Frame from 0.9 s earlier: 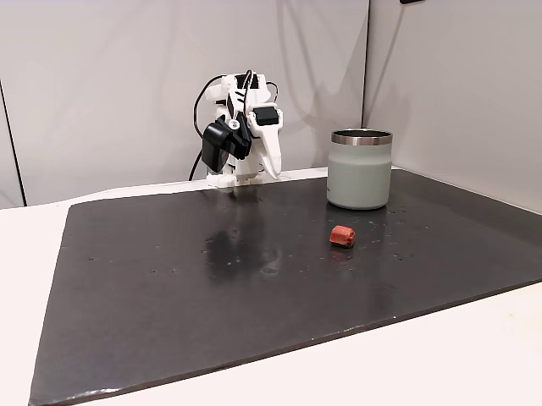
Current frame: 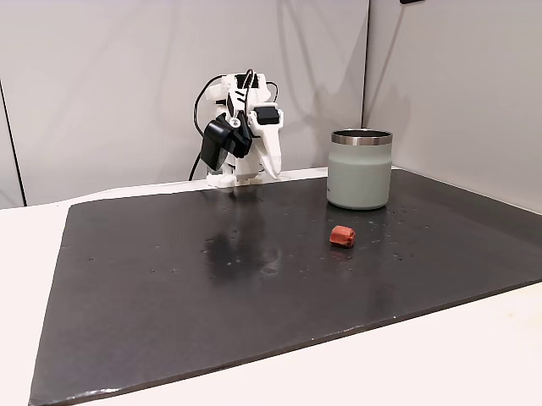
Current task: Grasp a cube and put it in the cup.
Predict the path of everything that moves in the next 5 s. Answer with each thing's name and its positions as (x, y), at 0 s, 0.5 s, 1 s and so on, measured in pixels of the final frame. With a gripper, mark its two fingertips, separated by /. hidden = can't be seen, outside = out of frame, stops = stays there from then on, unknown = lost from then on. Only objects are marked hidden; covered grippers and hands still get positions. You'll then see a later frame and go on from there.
gripper: (274, 180)/(274, 180) (275, 135)/(275, 135) (284, 143)/(284, 143) (315, 163)/(315, 163) (327, 186)/(327, 186) (333, 202)/(333, 202) (335, 202)/(335, 202) (335, 214)/(355, 216) (329, 233)/(352, 241) (332, 250)/(355, 258) (336, 252)/(355, 258)

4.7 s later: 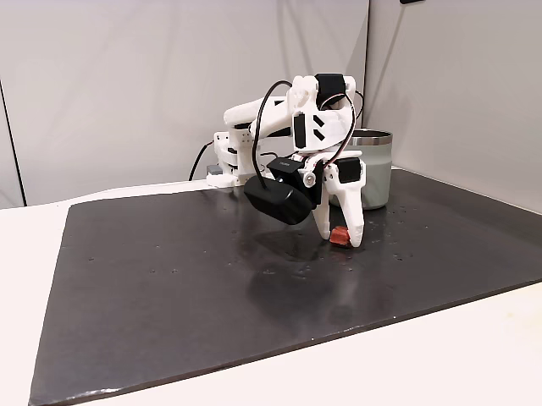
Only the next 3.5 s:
small red cube: (342, 236) (339, 235) (343, 206) (350, 127) (350, 74) (358, 87) (360, 109) (362, 127)
gripper: (334, 250)/(358, 258) (336, 254)/(348, 258) (340, 239)/(351, 242) (348, 136)/(360, 130) (337, 88)/(348, 79) (362, 100)/(374, 94) (356, 118)/(368, 116) (355, 120)/(380, 117)

